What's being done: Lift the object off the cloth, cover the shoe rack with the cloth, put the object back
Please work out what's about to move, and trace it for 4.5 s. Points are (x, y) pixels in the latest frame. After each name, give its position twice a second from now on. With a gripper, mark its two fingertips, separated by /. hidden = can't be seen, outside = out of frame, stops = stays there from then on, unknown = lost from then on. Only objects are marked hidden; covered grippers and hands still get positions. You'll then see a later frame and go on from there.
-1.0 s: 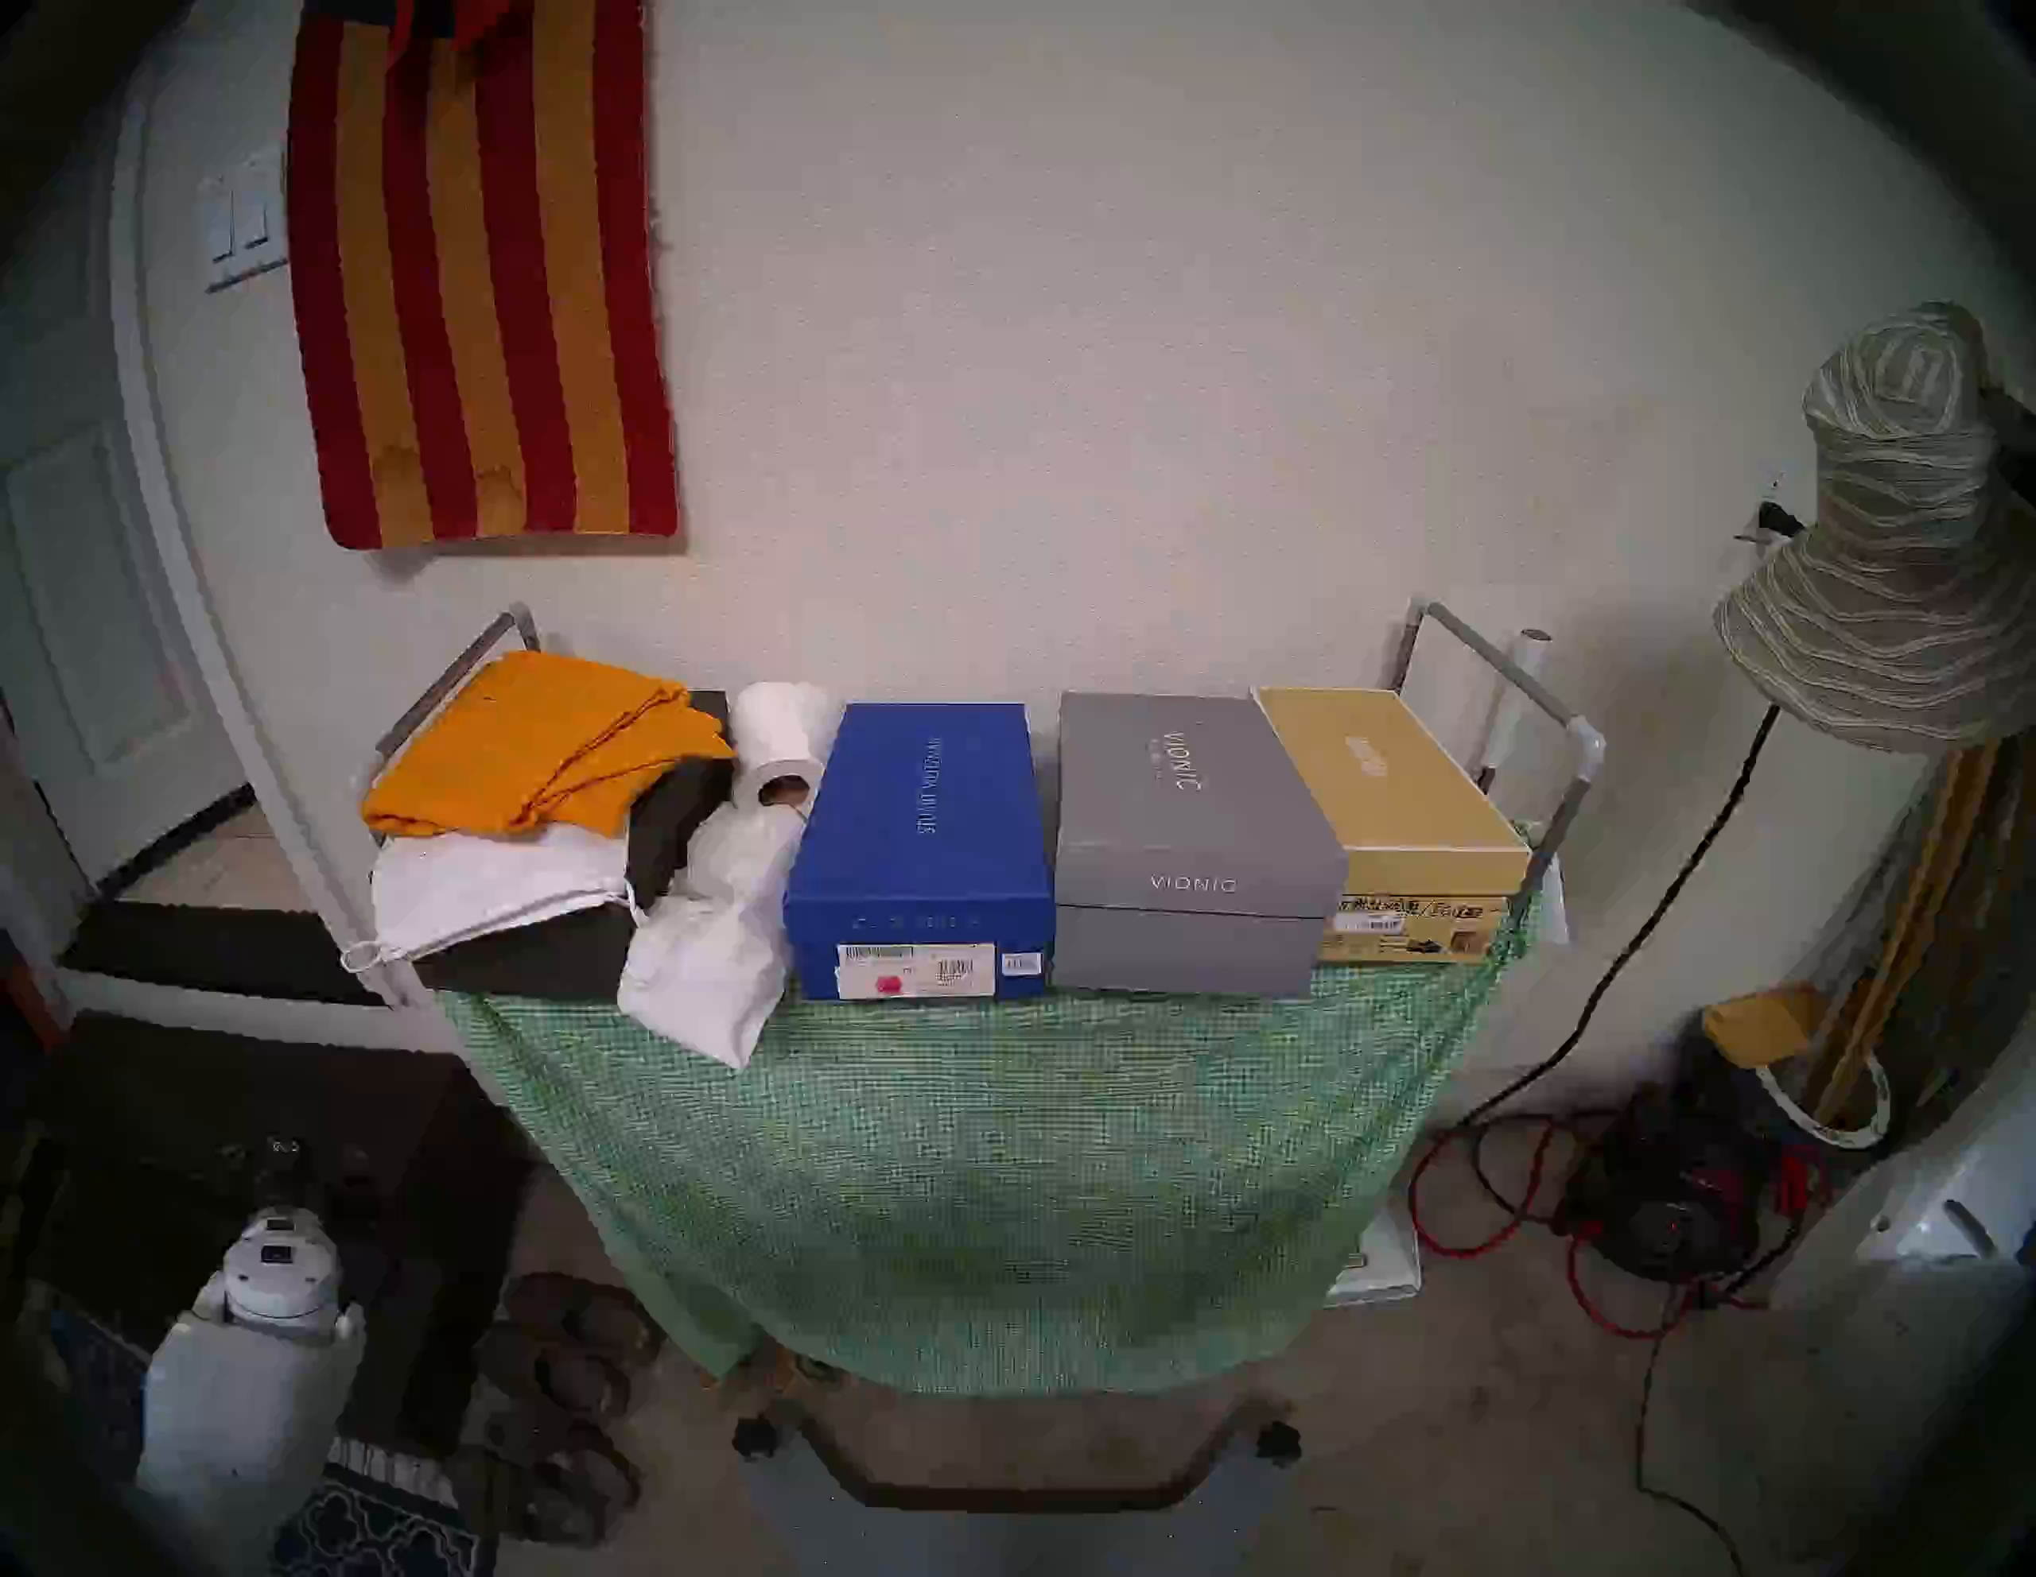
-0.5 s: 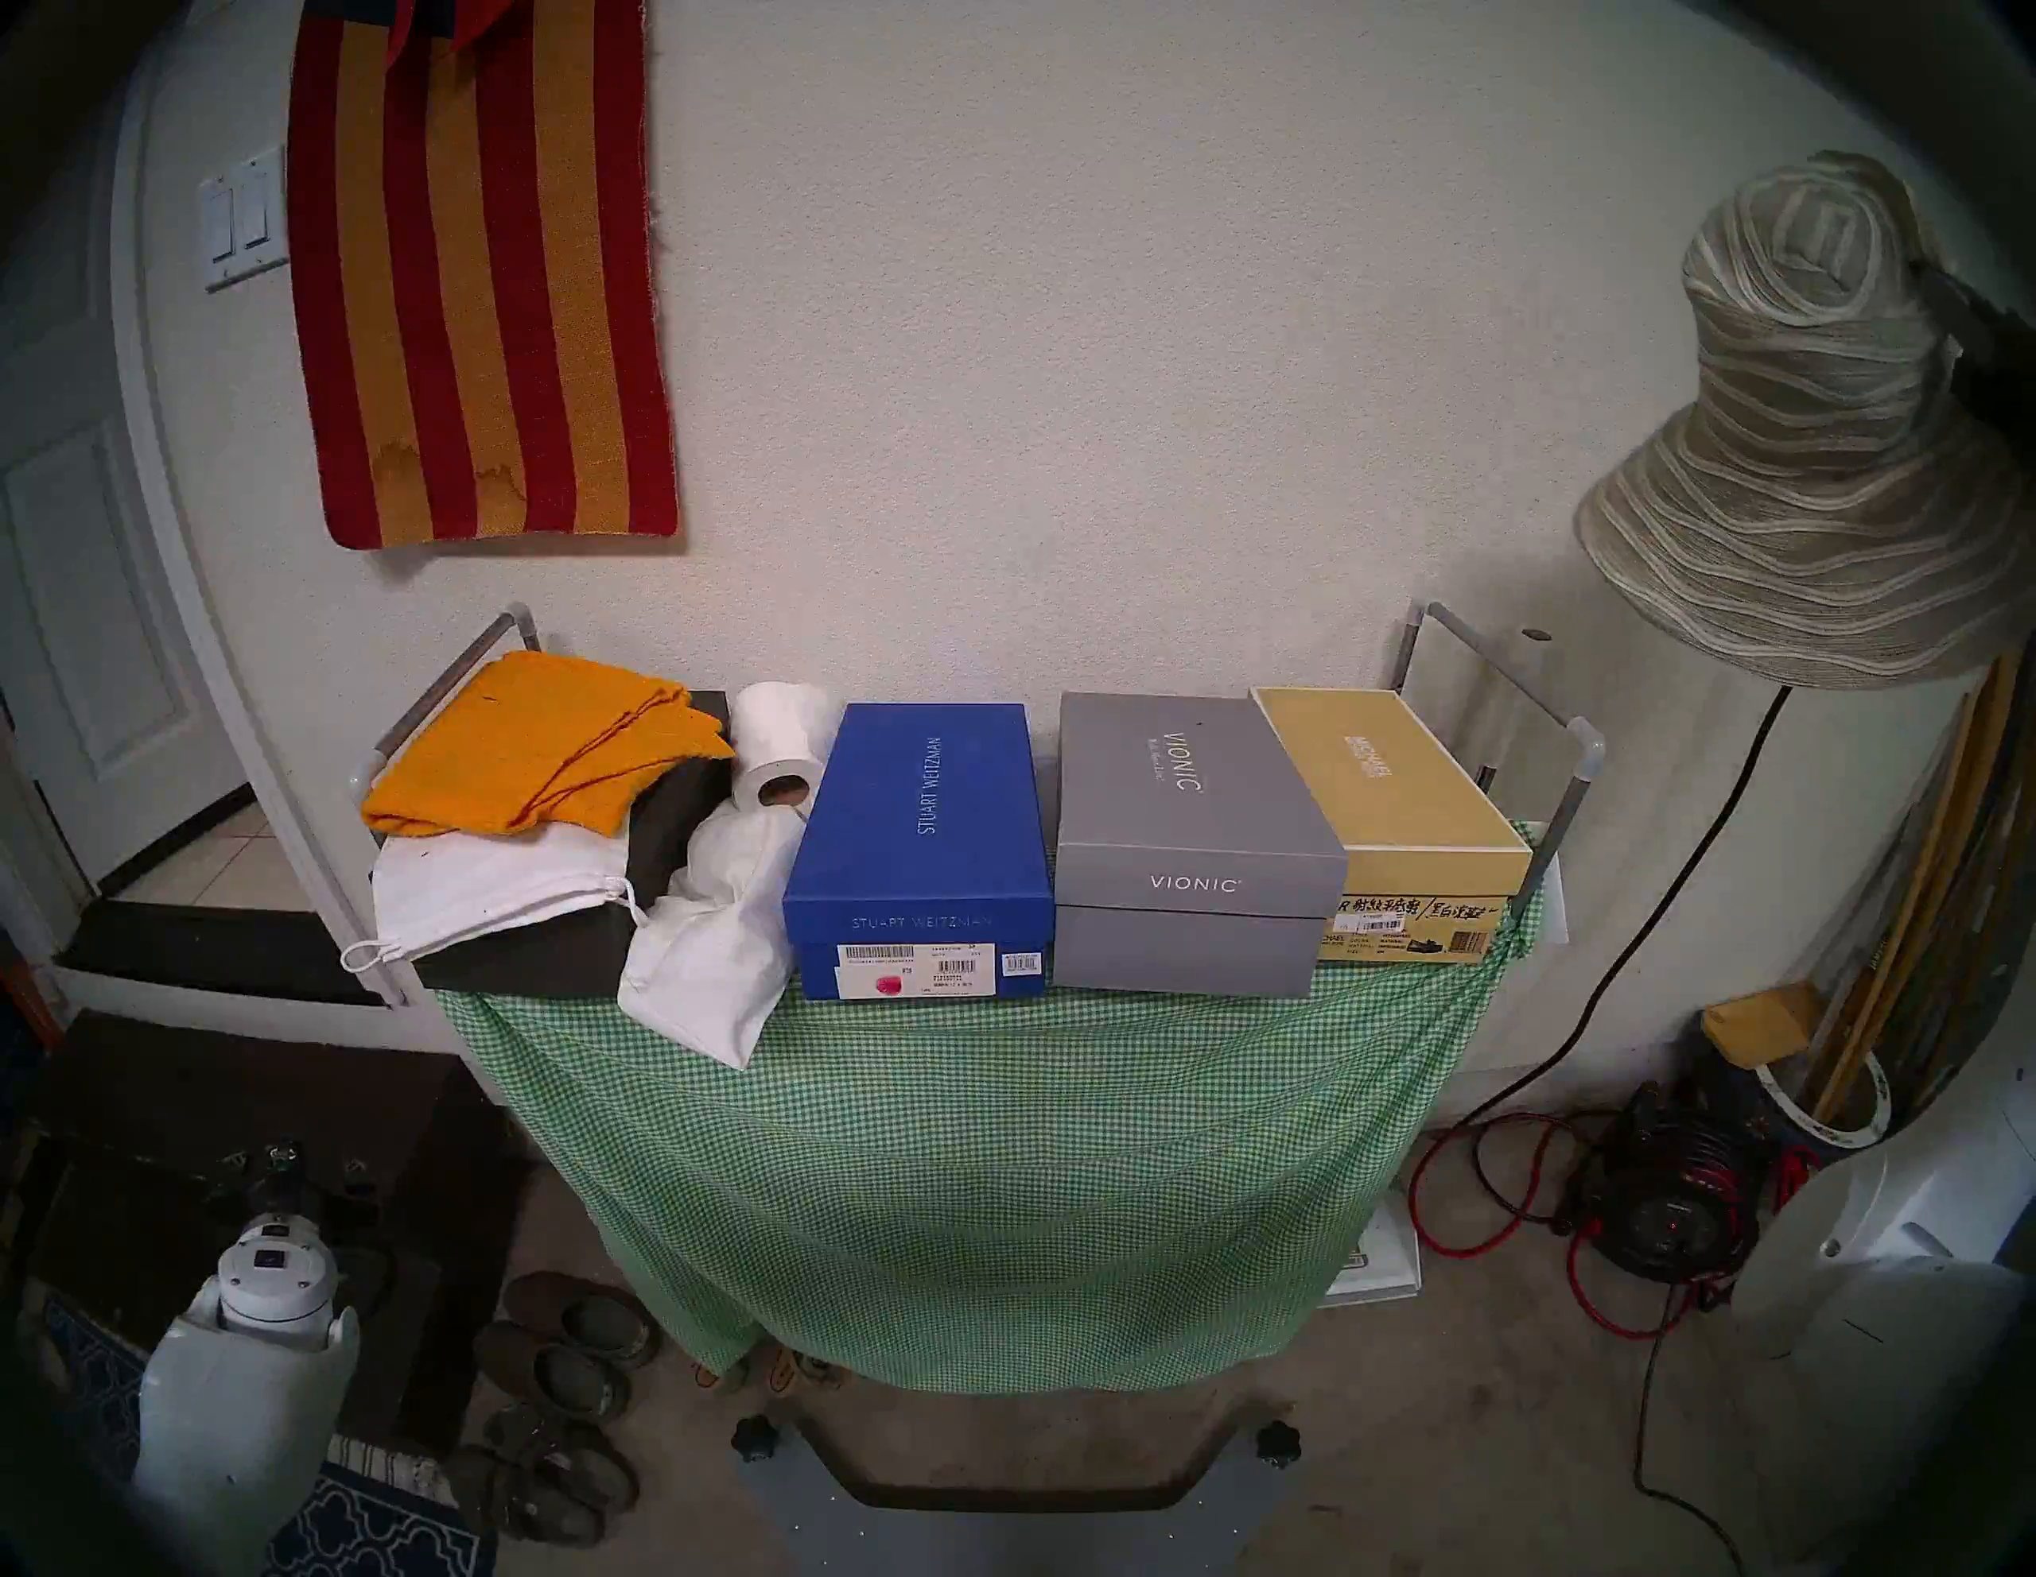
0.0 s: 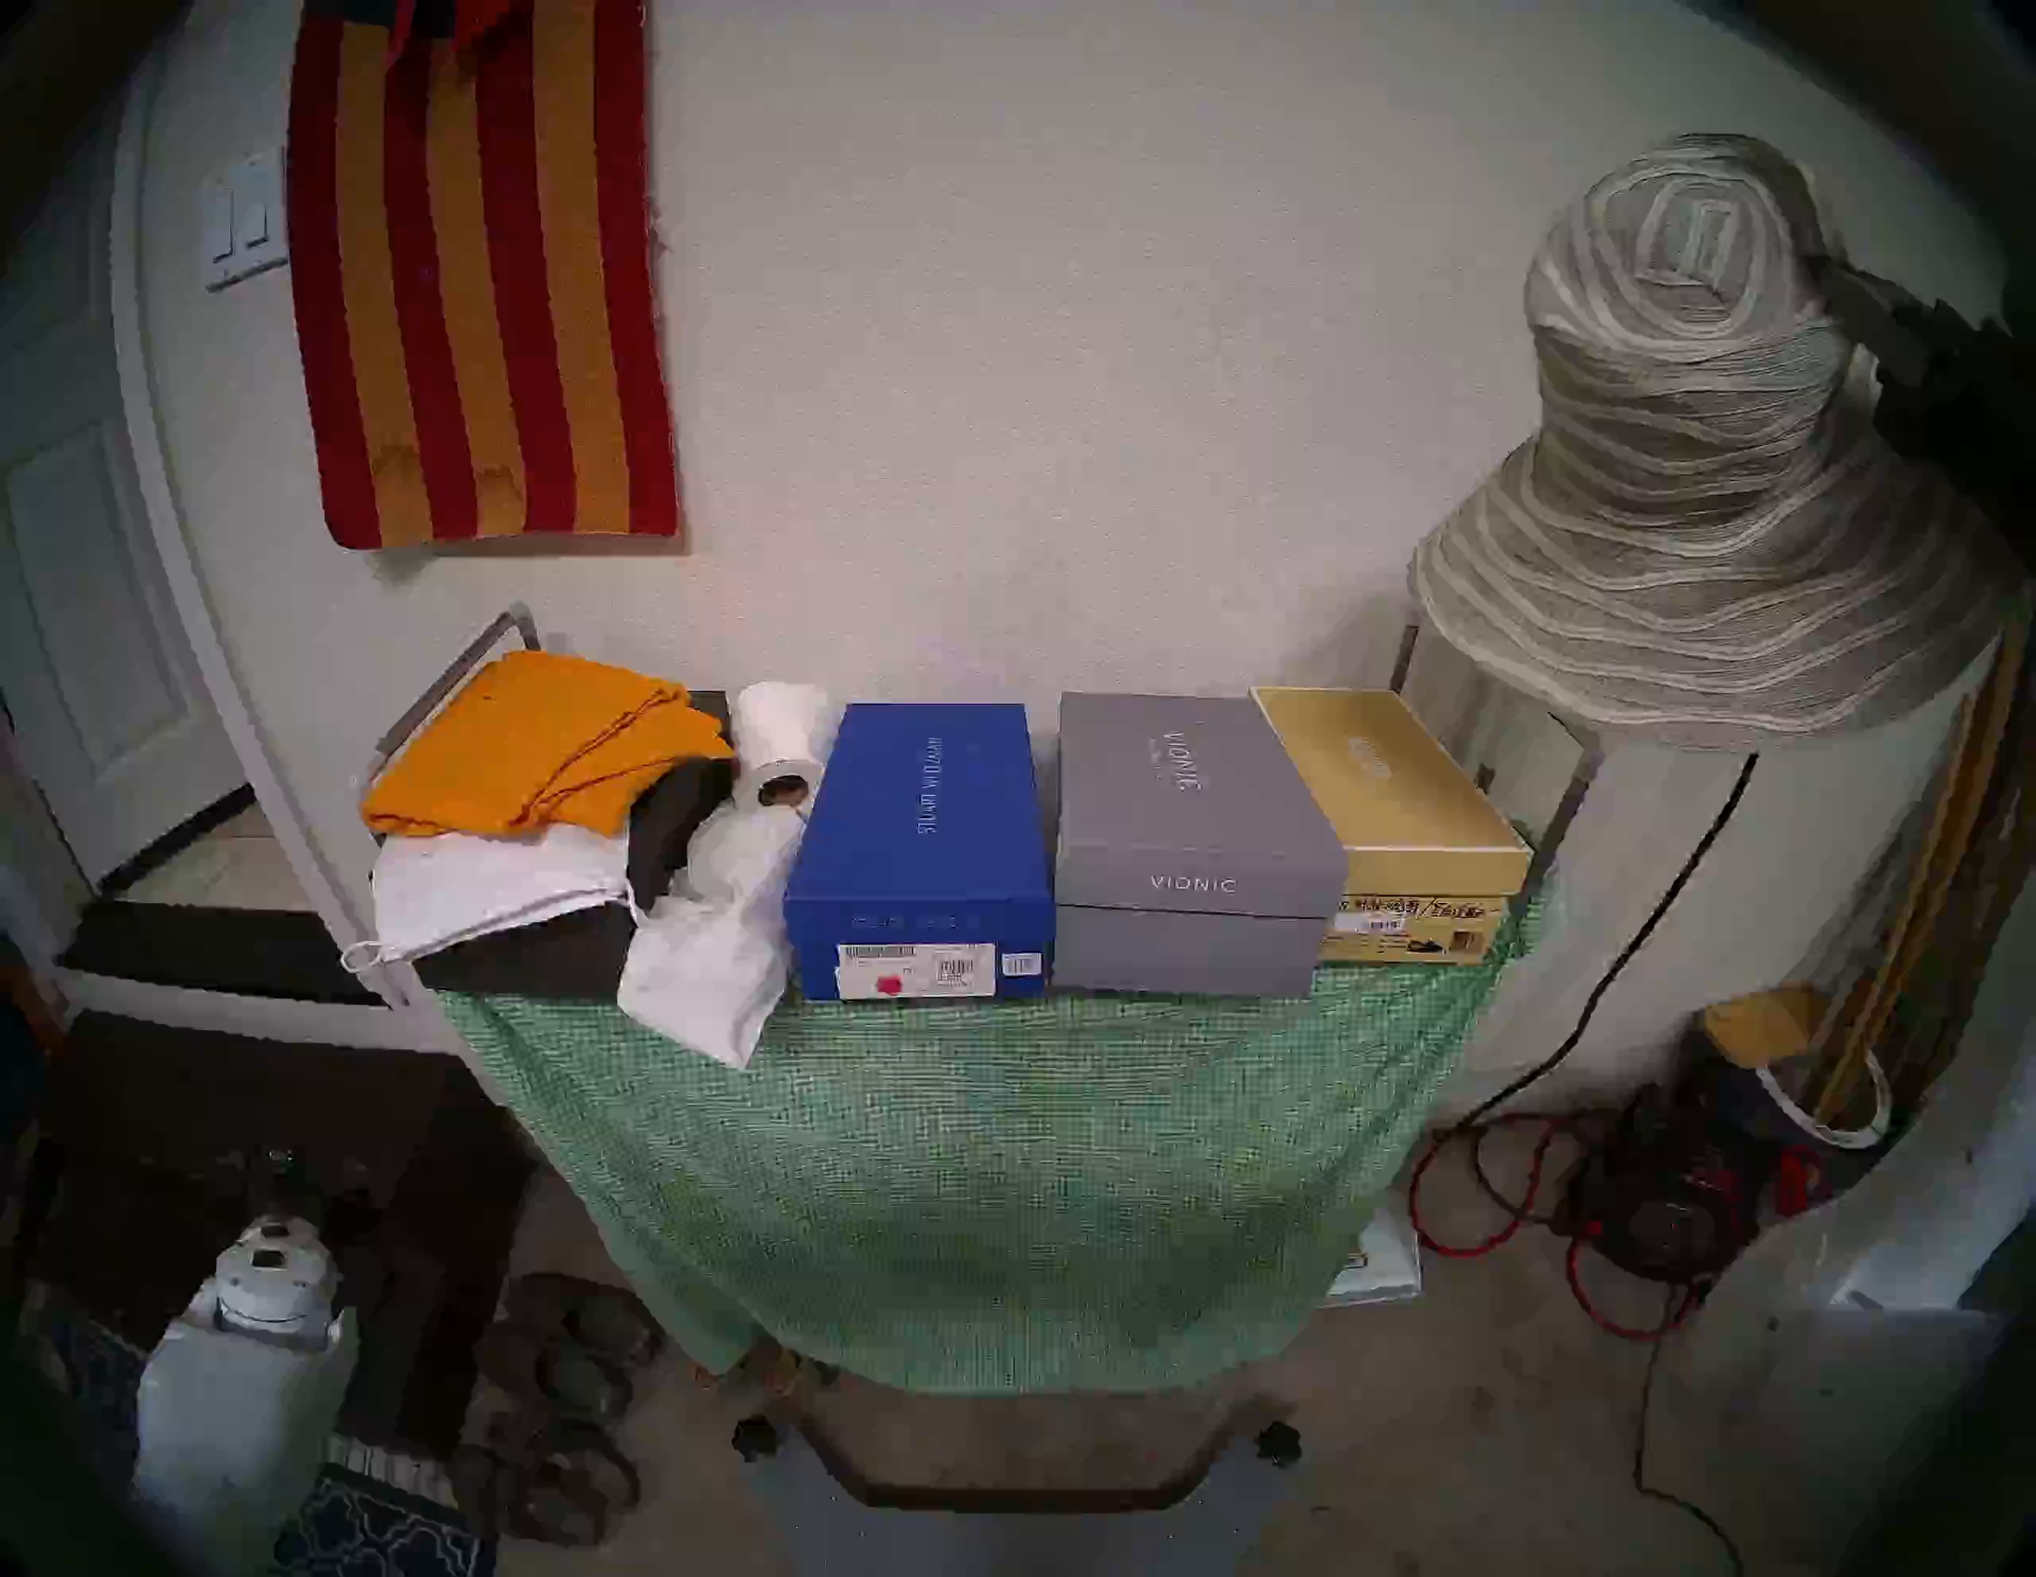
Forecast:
striped beige sun hat: (1708, 471) (1559, 445) (1562, 404) (1537, 455) (1373, 606) (1209, 757) (1120, 729) stops
robot's right gripper: outside (1676, 186)/(1674, 186) (1657, 153)/(1655, 152) (1650, 204)/(1646, 203) (1355, 432)/(1352, 433) (1276, 532)/(1272, 533) (1159, 549)/(1156, 549) (1190, 563)/(1185, 562) (1292, 479)/(1219, 460) (1462, 227)/(1369, 186)

